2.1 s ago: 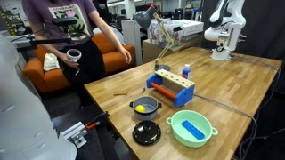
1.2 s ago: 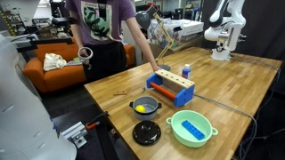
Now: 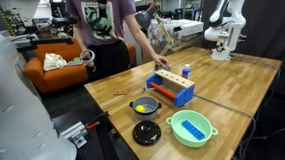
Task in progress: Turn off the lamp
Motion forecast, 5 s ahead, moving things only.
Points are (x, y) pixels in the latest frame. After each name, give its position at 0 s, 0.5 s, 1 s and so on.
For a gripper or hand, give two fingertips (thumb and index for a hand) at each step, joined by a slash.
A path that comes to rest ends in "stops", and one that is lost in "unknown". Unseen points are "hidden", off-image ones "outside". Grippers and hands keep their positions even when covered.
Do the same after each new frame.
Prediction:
hand on the left: (87, 57)/(92, 65) (87, 57)/(92, 65) (87, 57)/(92, 65) (87, 57)/(91, 65) (85, 58)/(90, 66) (85, 58)/(89, 66) (85, 58)/(89, 66) (85, 59)/(90, 66) (85, 59)/(90, 67) (85, 59)/(90, 67) (63, 58)/(67, 64)
hand on the right: (160, 65)/(164, 67) (152, 70)/(156, 71) (149, 74)/(154, 75) (150, 75)/(155, 75) (151, 73)/(154, 73) (146, 76)/(150, 76) (152, 73)/(156, 74) (153, 74)/(156, 75) (150, 74)/(153, 75) (150, 74)/(154, 74) (127, 74)/(131, 75)

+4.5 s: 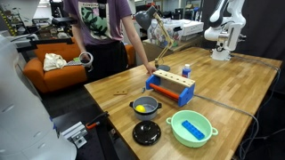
hand on the left: (85, 59)/(90, 67) (61, 58)/(66, 64) (38, 56)/(42, 61) outside outside outside outside outside outside outside outside
hand on the right: (150, 74)/(154, 74) (125, 74)/(129, 75) (101, 74)/(105, 75) (68, 81)/(72, 82) outside outside outside outside outside outside outside
gripper: (104, 17)/(104, 14) (104, 17)/(104, 14) (104, 17)/(104, 14) (104, 17)/(104, 14) (104, 17)/(104, 14) (104, 17)/(104, 14) (104, 17)/(104, 14) (104, 17)/(104, 14) (104, 17)/(104, 14) (116, 19)/(112, 16) (126, 21)/(121, 17)

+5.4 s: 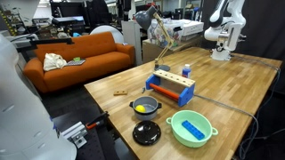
gripper: (127, 21)/(121, 18) (143, 25)/(137, 23) (145, 27)/(139, 25) (146, 26)/(139, 25) (151, 27)/(144, 27) (154, 35)/(146, 34) (156, 38)/(149, 37) (161, 42)/(154, 41) (165, 53)/(158, 51) (164, 63)/(158, 60) (164, 62)/(158, 60)

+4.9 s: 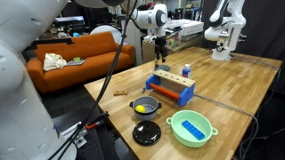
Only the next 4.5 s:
gripper: (164, 62)/(158, 60) (163, 65)/(158, 62) (162, 75)/(157, 73) (159, 77)/(158, 77) (158, 78)/(158, 78) (157, 79)/(157, 79) (158, 77)/(158, 77) (161, 67)/(161, 67) (163, 58)/(163, 58) (165, 55)/(165, 55)

